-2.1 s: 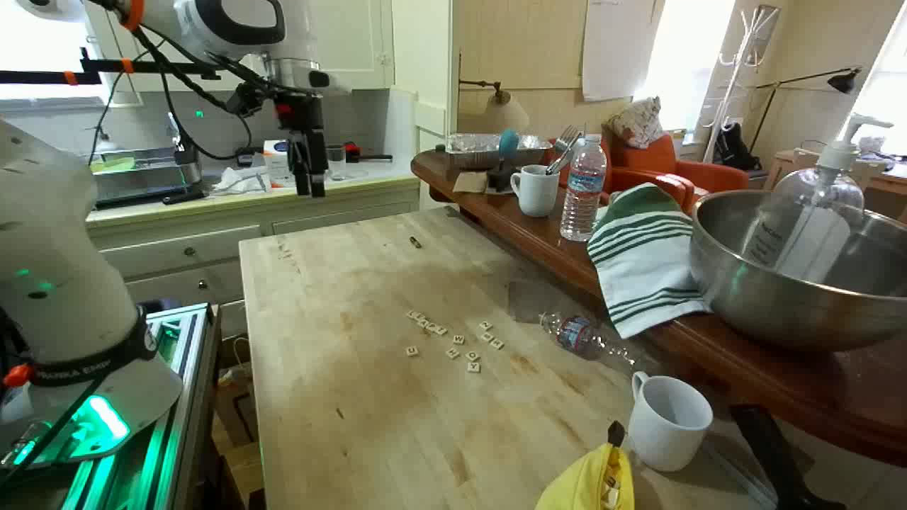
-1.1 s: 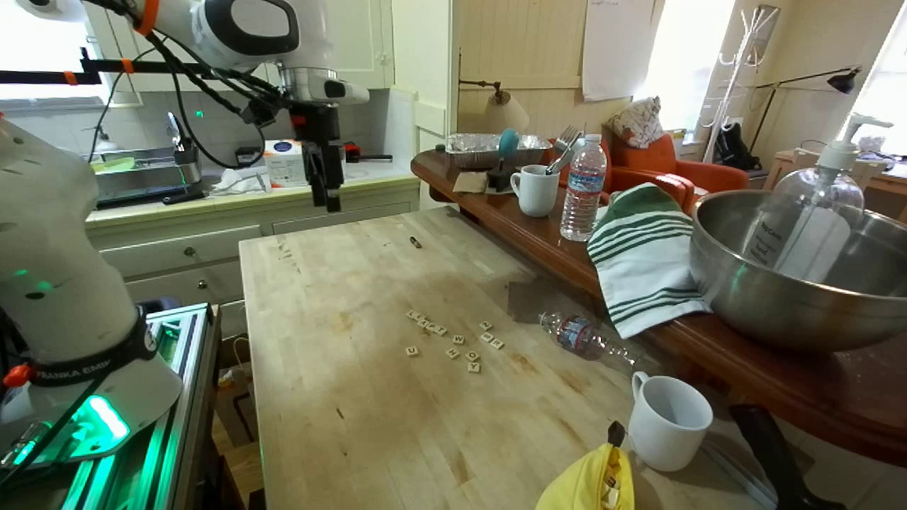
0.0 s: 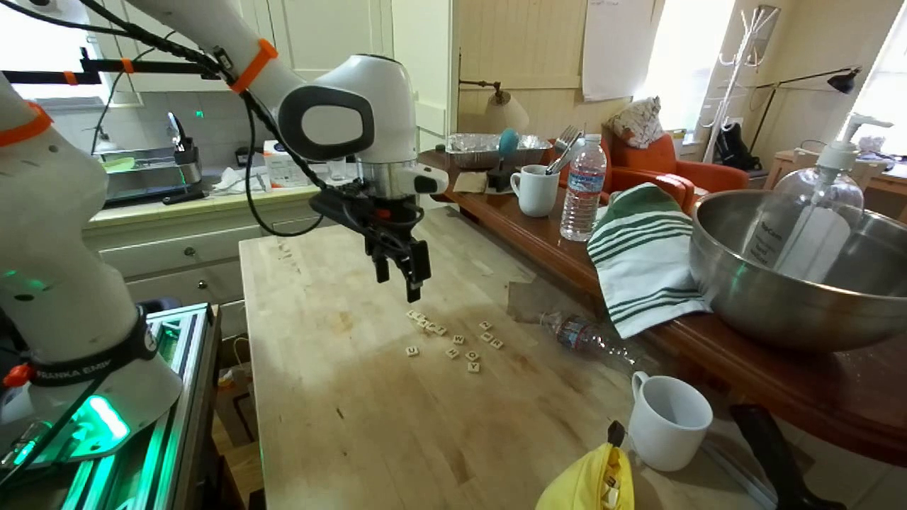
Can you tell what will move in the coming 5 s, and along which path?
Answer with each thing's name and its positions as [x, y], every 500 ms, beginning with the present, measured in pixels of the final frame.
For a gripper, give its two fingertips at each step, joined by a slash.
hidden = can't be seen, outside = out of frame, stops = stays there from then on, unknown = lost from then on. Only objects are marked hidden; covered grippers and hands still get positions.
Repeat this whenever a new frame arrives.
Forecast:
gripper: [414, 301]/[385, 283] [431, 329]/[402, 308] [434, 334]/[405, 313] [448, 332]/[421, 311] [450, 344]/[439, 334] [450, 351]/[450, 351] [454, 354]/[454, 354] [453, 349]/[453, 349] [445, 349]/[444, 349] [430, 347]/[430, 347] [423, 343]/[423, 343]

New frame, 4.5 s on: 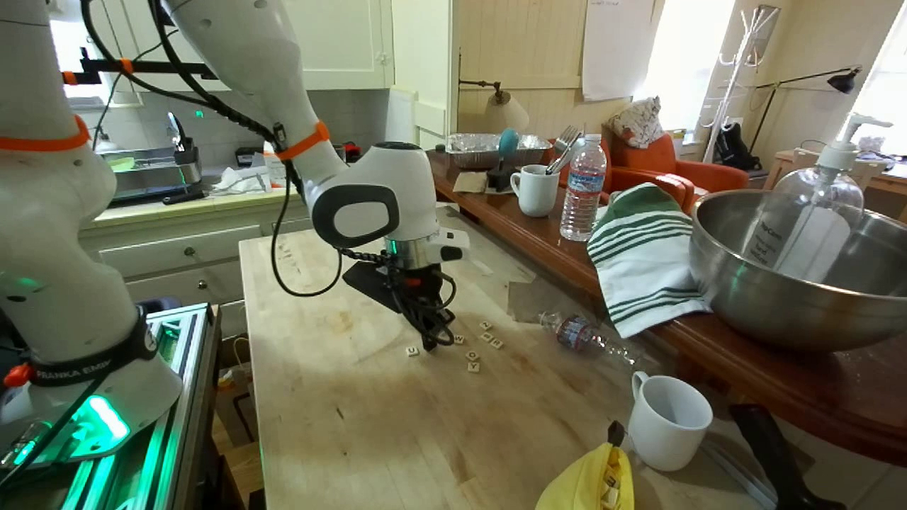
cream letter tile: hidden hidden hidden hidden hidden hidden [411, 312] [415, 311] [422, 309] [428, 307] [438, 301]
gripper: [431, 347]/[431, 347] [424, 343]/[423, 343] [415, 338]/[414, 338] [405, 331]/[404, 331] [399, 325]/[399, 325] [399, 322]/[398, 322] [401, 318]/[400, 318] [405, 316]/[405, 316] [412, 313]/[412, 313] [418, 310]/[417, 310] [431, 303]/[431, 303]

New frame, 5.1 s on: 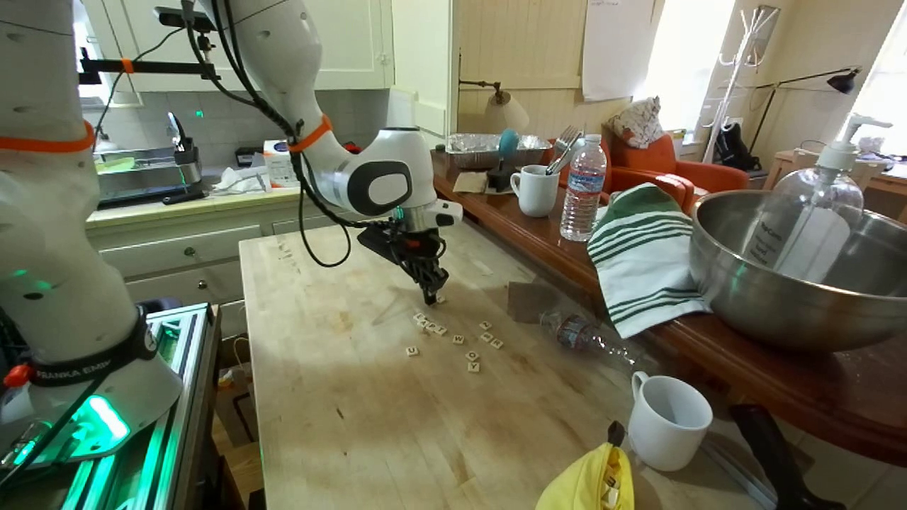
gripper: [432, 302]/[432, 302] [431, 303]/[430, 303] [422, 306]/[421, 306] [418, 309]/[418, 309] [416, 311]/[416, 311] [415, 313]/[414, 313] [414, 314]/[414, 314] [412, 315]/[412, 315] stops

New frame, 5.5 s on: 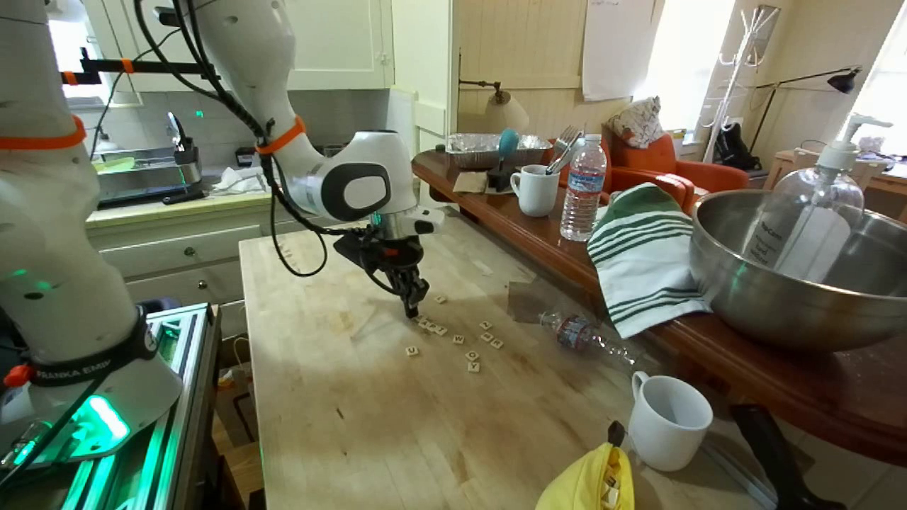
gripper: [413, 315]/[413, 315] [415, 314]/[415, 314] [415, 314]/[415, 314] [418, 311]/[417, 310] [422, 303]/[422, 303] [430, 316]/[429, 316] [434, 325]/[434, 325] [440, 325]/[440, 325] [452, 326]/[451, 326] [467, 330]/[467, 330] [476, 333]/[476, 333]

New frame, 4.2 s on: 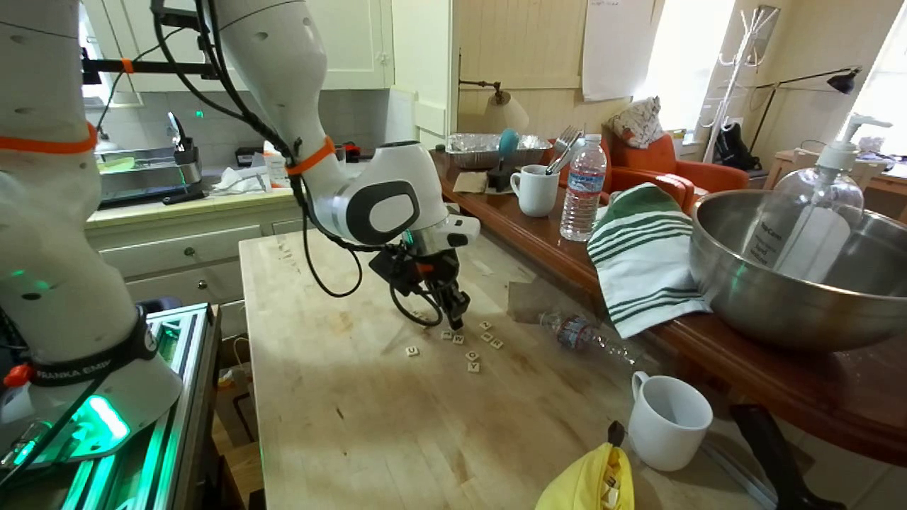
cream letter tile: [496, 343] [496, 343] [496, 343] [497, 343] [499, 341] [501, 339] [497, 329] [491, 320] [482, 313] [463, 316] [444, 323]
gripper: [458, 327]/[458, 327] [469, 332]/[469, 332] [479, 335]/[479, 335] [493, 339]/[493, 338] [504, 341]/[504, 341] [510, 338]/[510, 338] [505, 326]/[505, 325] [499, 316]/[499, 316] [489, 307]/[489, 307] [471, 311]/[470, 311] [450, 321]/[450, 320]

